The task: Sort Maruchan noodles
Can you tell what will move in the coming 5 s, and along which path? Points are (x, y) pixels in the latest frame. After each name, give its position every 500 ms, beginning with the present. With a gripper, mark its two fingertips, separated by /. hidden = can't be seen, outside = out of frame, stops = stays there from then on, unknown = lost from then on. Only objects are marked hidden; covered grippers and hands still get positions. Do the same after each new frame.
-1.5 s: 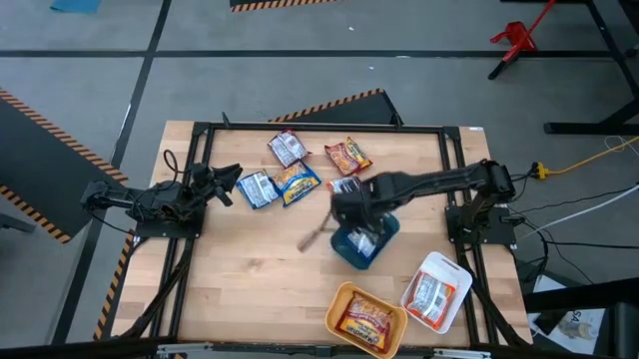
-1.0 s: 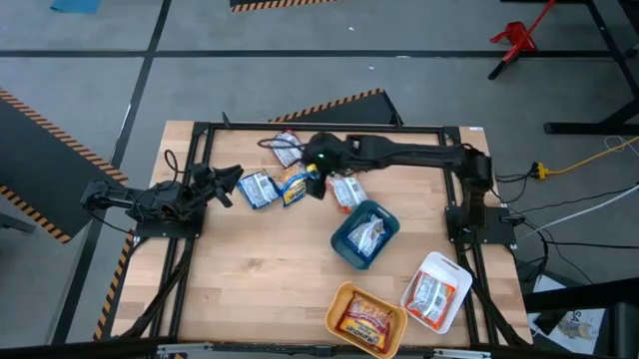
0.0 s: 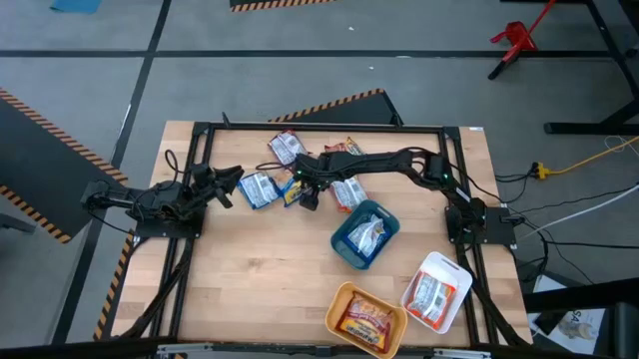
blue and yellow noodle packet: (297, 183) (297, 183) (297, 182) (310, 212) (340, 230) (356, 240) (360, 242) (361, 240) (361, 238) stops
robot's right gripper: (305, 198)/(313, 179) (310, 190)/(313, 186) (308, 183)/(308, 183) (327, 208)/(327, 208) (348, 219)/(348, 219) (384, 231)/(384, 231) (383, 236)/(385, 233) (378, 238)/(385, 226) (365, 237)/(369, 228) (372, 230)/(376, 223) (322, 208)/(325, 199)

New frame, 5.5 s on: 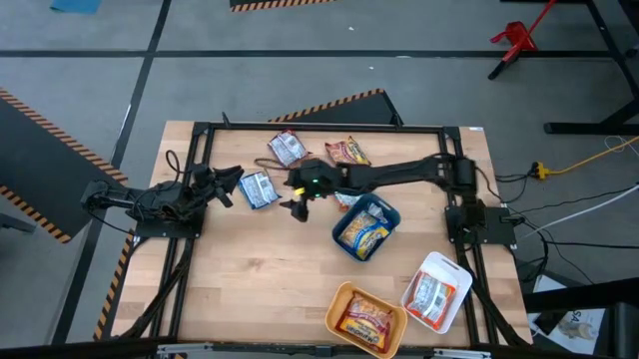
robot's left gripper: (241, 166)/(243, 170) (241, 167)/(244, 170) (241, 167)/(243, 170) (241, 167)/(243, 170) (242, 167)/(244, 170) (242, 168)/(244, 171) (230, 154)/(233, 158) (212, 143)/(217, 146) (213, 148)/(218, 151) stops
robot's right gripper: (279, 205)/(284, 186) (268, 204)/(273, 182) (271, 208)/(276, 188) (273, 201)/(275, 194) (277, 208)/(277, 208) (274, 211)/(276, 207) (273, 197)/(282, 181) (260, 198)/(266, 181) (263, 201)/(270, 185) (270, 200)/(272, 197) (276, 207)/(276, 207)

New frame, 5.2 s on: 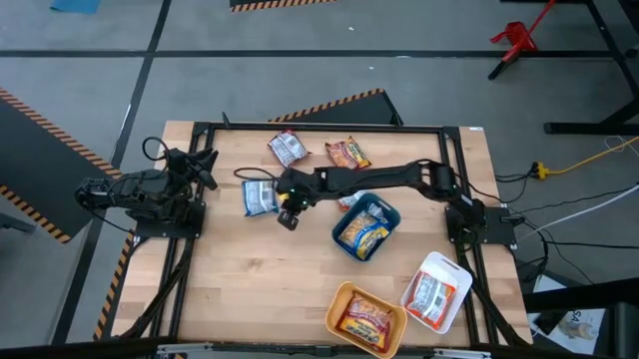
blue and white noodle packet: (260, 196) (259, 196) (258, 194) (259, 195) (269, 204) (278, 211) (283, 213) stops
robot's left gripper: (213, 148)/(218, 151) (213, 148)/(218, 151) (214, 149)/(219, 152) (213, 148)/(218, 151) (216, 152)/(220, 155) (228, 166)/(231, 167) (231, 172)/(235, 174) (250, 194)/(253, 197) (258, 200)/(262, 203) (264, 204)/(267, 208) (265, 207)/(268, 210)
robot's right gripper: (282, 208)/(282, 208) (268, 215)/(273, 199) (268, 207)/(276, 190) (274, 207)/(274, 206) (279, 213)/(279, 213) (295, 208)/(295, 208) (302, 219)/(303, 213) (306, 227)/(309, 206) (303, 231)/(304, 210) (300, 227)/(301, 213) (300, 220)/(300, 220)

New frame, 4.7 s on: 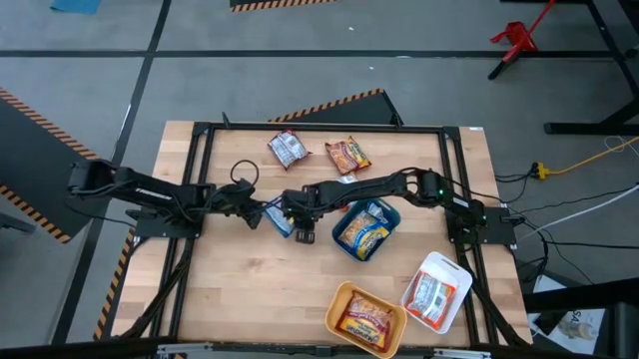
blue and white noodle packet: (283, 216) (284, 216) (292, 208) (308, 202) (332, 204) (353, 214) (360, 219) (360, 219) (359, 223) (359, 228) (361, 232)
robot's left gripper: (265, 205)/(268, 209) (265, 208)/(268, 211) (272, 202)/(274, 206) (277, 203)/(277, 209) (277, 195)/(278, 206) (276, 181)/(279, 190) (275, 177)/(279, 186) (274, 177)/(278, 186) (273, 172)/(277, 179) stops
robot's right gripper: (299, 224)/(300, 216) (300, 220)/(300, 220) (311, 212)/(311, 212) (320, 203)/(320, 203) (342, 204)/(342, 204) (363, 219)/(363, 219) (363, 231)/(363, 231) (360, 240)/(368, 234) (360, 230)/(372, 220) (353, 226)/(361, 216) (368, 217)/(375, 207)

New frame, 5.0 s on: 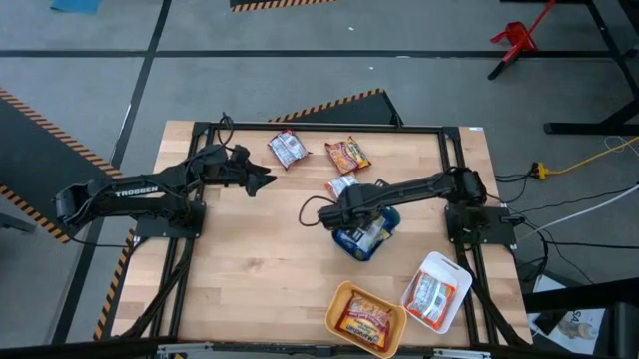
orange and white noodle packet: (347, 191) (347, 191) (347, 191) (347, 191) (349, 191) (351, 190) (357, 187) (358, 185) (358, 190) (371, 209) (390, 255)
robot's left gripper: (271, 170)/(276, 177) (270, 168)/(275, 175) (269, 167)/(274, 173) (267, 162)/(272, 167) stops
robot's right gripper: (368, 217)/(375, 207) (372, 210)/(380, 200) (345, 183)/(356, 170) (324, 191)/(330, 173) (329, 200)/(332, 182) (330, 194)/(333, 176) (338, 194)/(342, 179) (342, 189)/(342, 188) (332, 171)/(332, 171) (358, 165)/(358, 165) (382, 221)/(382, 221)

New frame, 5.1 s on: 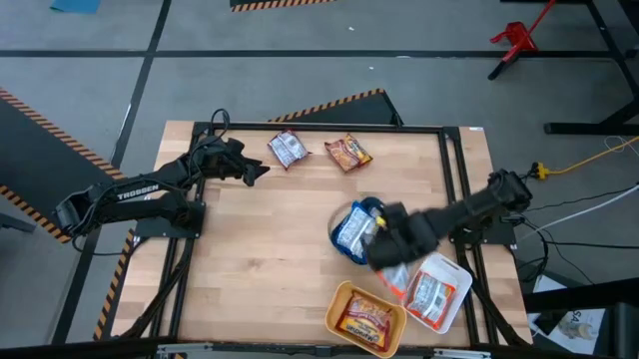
orange and white noodle packet: (395, 272) (434, 314) (437, 302) (434, 296) (433, 292) stops
red and yellow noodle packet: (348, 154) (348, 154) (348, 154) (348, 154) (348, 154) (348, 154) (348, 154) (348, 155) (347, 156) (346, 157) (330, 179)
robot's right gripper: (389, 236)/(389, 236) (424, 279)/(424, 279) (437, 270)/(437, 270) (433, 270)/(435, 270) (418, 268)/(434, 264) (372, 195)/(388, 185) (368, 153)/(378, 140) (351, 159)/(365, 153) (351, 149)/(352, 149) (340, 171)/(340, 171) (301, 197)/(301, 197)

